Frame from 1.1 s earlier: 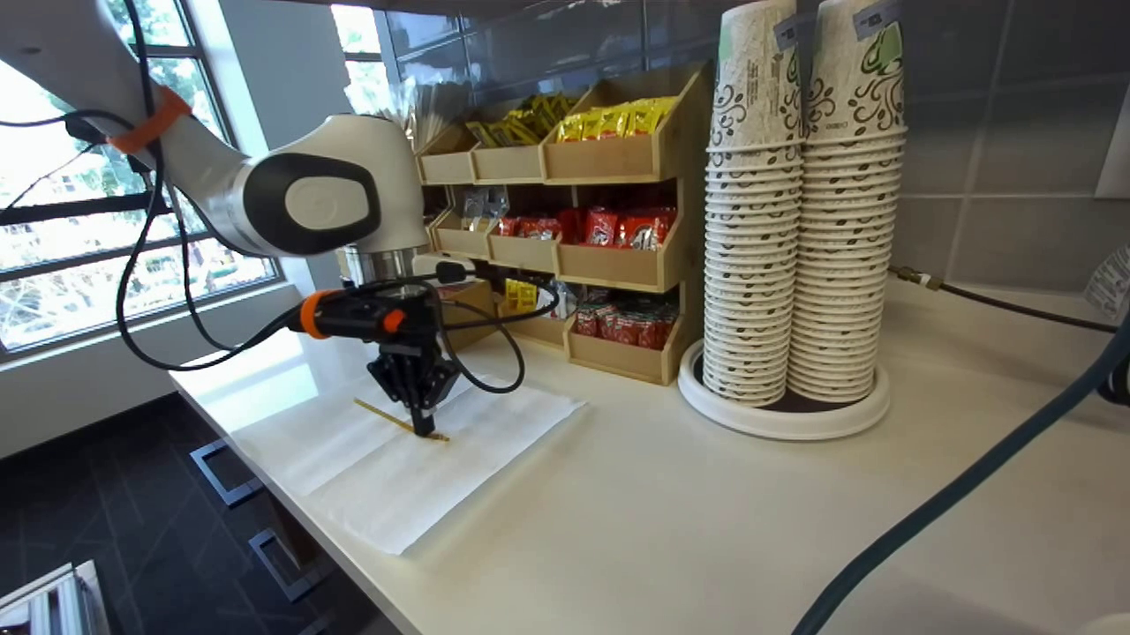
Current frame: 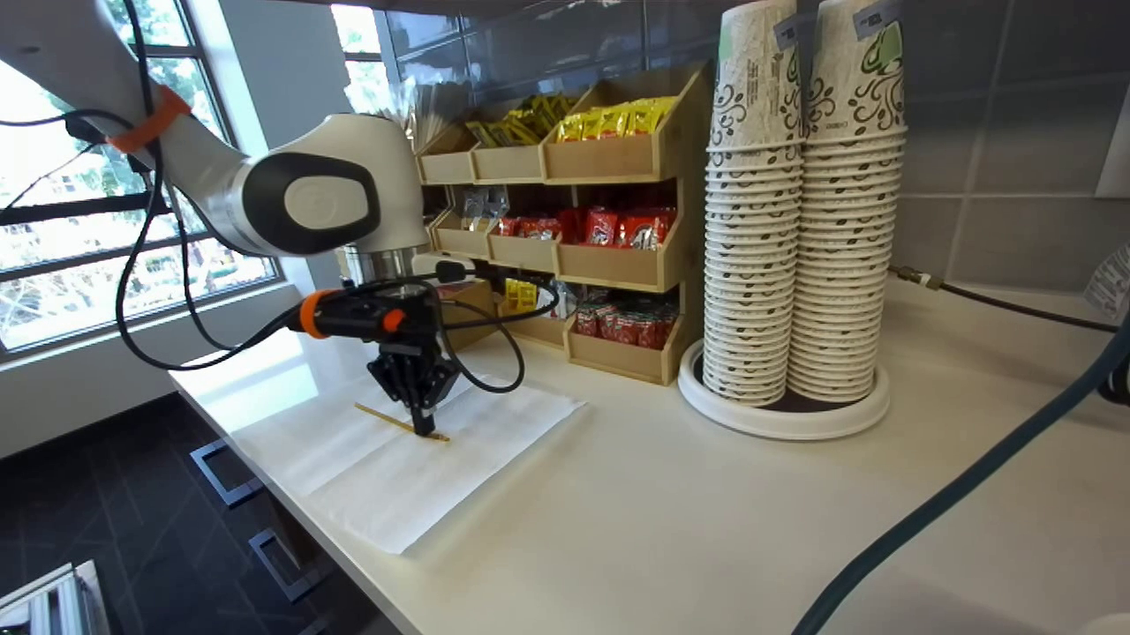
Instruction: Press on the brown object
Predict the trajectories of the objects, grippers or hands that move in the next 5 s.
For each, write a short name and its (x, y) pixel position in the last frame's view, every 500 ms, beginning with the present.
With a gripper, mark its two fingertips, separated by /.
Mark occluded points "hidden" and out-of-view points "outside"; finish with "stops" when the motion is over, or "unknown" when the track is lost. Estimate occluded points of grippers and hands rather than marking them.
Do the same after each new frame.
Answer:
gripper: (426, 434)/(426, 434) (410, 421)/(409, 421) (403, 411)/(402, 411) (397, 417)/(396, 417) (409, 421)/(408, 421) (418, 424)/(418, 424) (421, 427)/(420, 427) (421, 428)/(420, 428) (420, 421)/(420, 420) (404, 431)/(403, 431) (402, 431)/(402, 431)

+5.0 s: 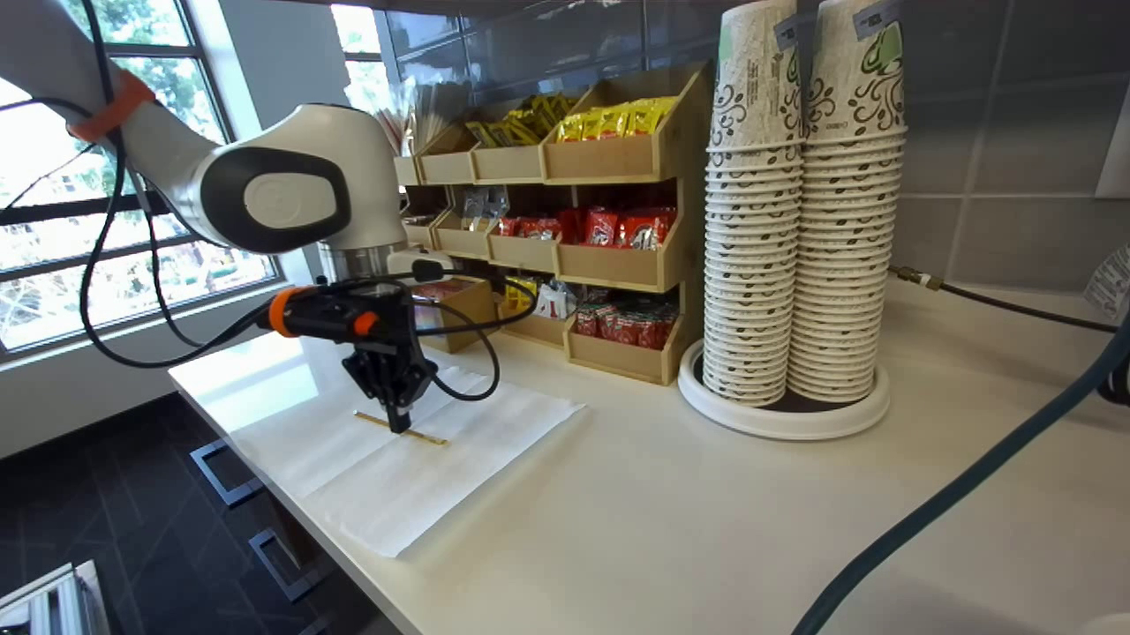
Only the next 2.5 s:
gripper: (402, 431)/(402, 431) (401, 431)/(400, 431) (407, 430)/(407, 430) (414, 429)/(414, 429) (422, 431)/(422, 431) (427, 430)/(427, 430)

